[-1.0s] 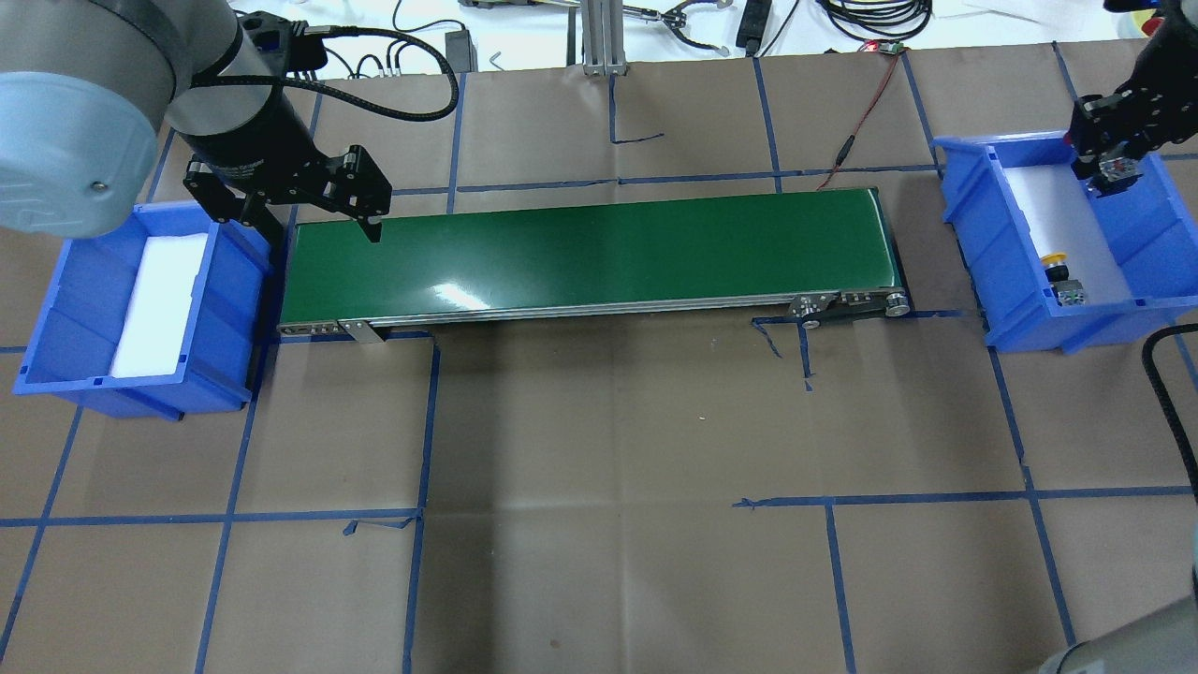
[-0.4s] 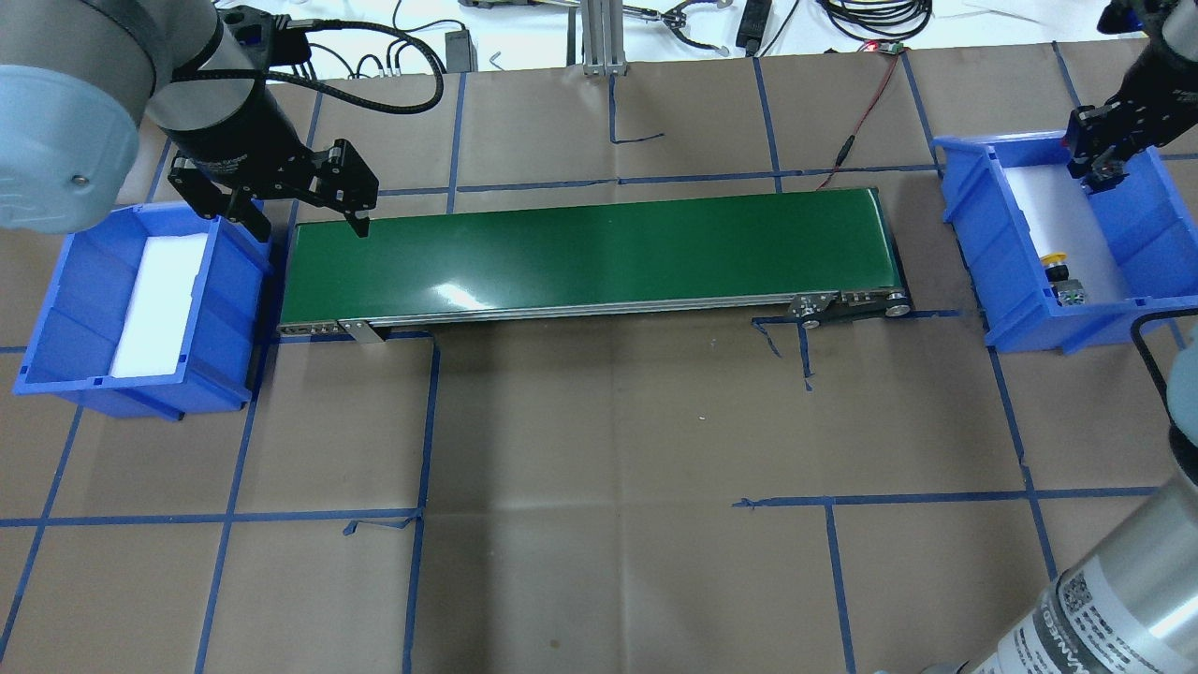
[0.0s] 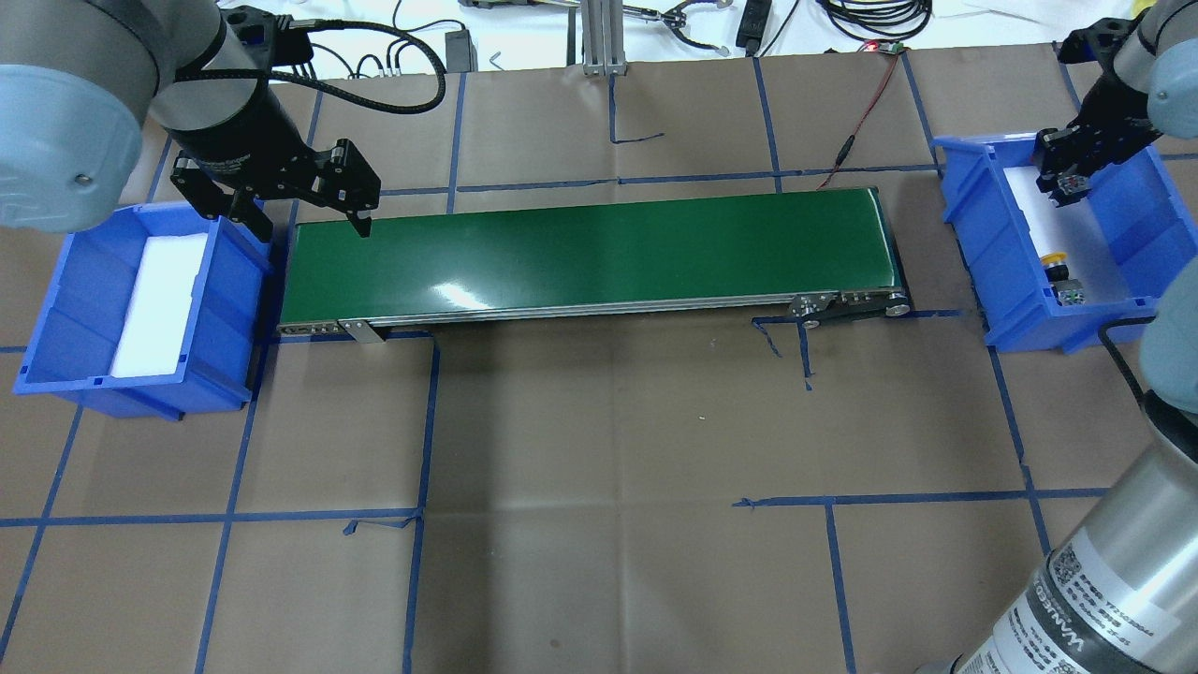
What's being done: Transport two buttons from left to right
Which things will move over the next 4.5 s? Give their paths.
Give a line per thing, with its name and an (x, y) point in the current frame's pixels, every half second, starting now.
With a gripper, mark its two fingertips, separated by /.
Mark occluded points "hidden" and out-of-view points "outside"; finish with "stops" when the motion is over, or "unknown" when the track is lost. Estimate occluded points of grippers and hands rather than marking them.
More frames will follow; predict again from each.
red-capped push button: (1067, 183) (1048, 190) (1030, 197) (1030, 197) (1030, 197) (1030, 197) (1030, 197) hidden hidden hidden
robot's right gripper: (1040, 187)/(1069, 184) (1019, 201)/(1046, 198) (1009, 195)/(1070, 187) (1054, 141)/(1129, 129) (1017, 92)/(1110, 81) (814, 159)/(914, 154) (767, 209)/(866, 203) stops

